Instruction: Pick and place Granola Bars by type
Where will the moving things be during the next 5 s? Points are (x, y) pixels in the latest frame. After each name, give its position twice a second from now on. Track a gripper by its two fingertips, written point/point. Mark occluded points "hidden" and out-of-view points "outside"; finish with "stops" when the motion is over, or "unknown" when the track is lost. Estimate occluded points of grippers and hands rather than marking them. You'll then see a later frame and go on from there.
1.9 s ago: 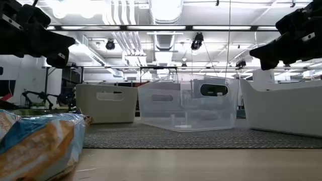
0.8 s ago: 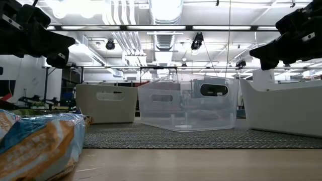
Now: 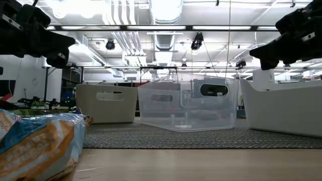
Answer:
robot's right gripper: (250, 53)/(250, 53) (248, 38)/(248, 38) (248, 37)/(248, 37) (253, 4)/(253, 4) outside outside (209, 3)/(209, 3) (208, 15)/(208, 15) (208, 28)/(208, 28) (209, 38)/(209, 38) (212, 37)/(212, 37)

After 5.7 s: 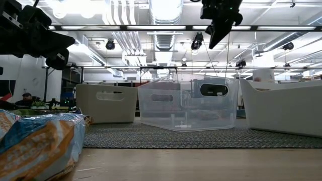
robot's right gripper: (210, 49)/(210, 49) (208, 56)/(208, 56) (206, 64)/(206, 64) (207, 67)/(207, 67) (206, 72)/(201, 72) (212, 84)/(201, 83) (215, 95)/(204, 93) (215, 104)/(202, 101) (214, 109)/(201, 107) (216, 114)/(204, 112) (212, 118)/(200, 116)

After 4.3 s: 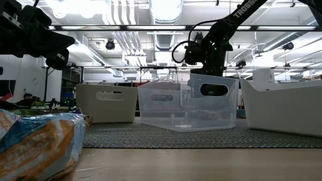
red and blue granola bar: (205, 115) (205, 115) (205, 115) (204, 113) (198, 101) (181, 80) (164, 59) (150, 40) (135, 25) (119, 34) (115, 44)
robot's right gripper: (215, 110)/(203, 109) (214, 117)/(202, 115) (212, 120)/(202, 118) (210, 120)/(206, 119) (199, 103)/(197, 103) (174, 71)/(173, 71) (157, 55)/(156, 54) (143, 40)/(143, 40) (127, 16)/(128, 18) (112, 31)/(113, 33) (106, 42)/(106, 43)

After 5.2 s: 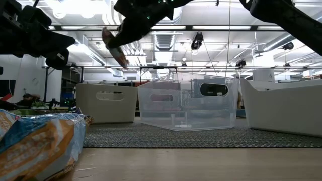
red and blue granola bar: (115, 48) (117, 53) (118, 62) (115, 68) (112, 73) (112, 85) hidden hidden hidden hidden hidden
robot's right gripper: (110, 47)/(109, 47) (115, 52)/(112, 50) (118, 67)/(115, 65) (111, 79)/(109, 77) (111, 79)/(109, 77) (117, 84)/(110, 78) (117, 84)/(109, 78) (117, 73)/(114, 71) (131, 56)/(131, 56) (165, 36)/(165, 36) (194, 33)/(194, 33)

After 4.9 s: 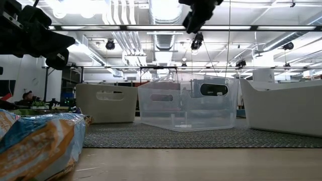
robot's right gripper: (189, 32)/(189, 32) (214, 51)/(214, 51) (219, 57)/(219, 57) (230, 69)/(230, 69) (241, 82)/(241, 82) (236, 85)/(238, 87) (239, 92)/(240, 91) (240, 91)/(240, 91) (241, 99)/(241, 98) (243, 105)/(243, 103) (242, 110)/(242, 108)

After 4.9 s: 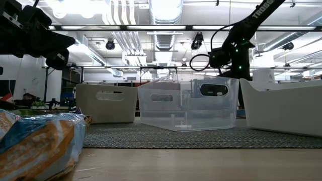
blue granola bar: (240, 114) (240, 114) (240, 114) (240, 113) (240, 112) (238, 109) (233, 98) (223, 82) (195, 63) (168, 56) (147, 54)
robot's right gripper: (242, 108)/(242, 107) (244, 115)/(243, 113) (242, 117)/(242, 115) (242, 118)/(242, 116) (242, 117)/(242, 117) (240, 113)/(240, 112) (235, 104)/(235, 103) (226, 89)/(227, 89) (193, 62)/(193, 64) (159, 58)/(159, 59) (136, 54)/(137, 55)

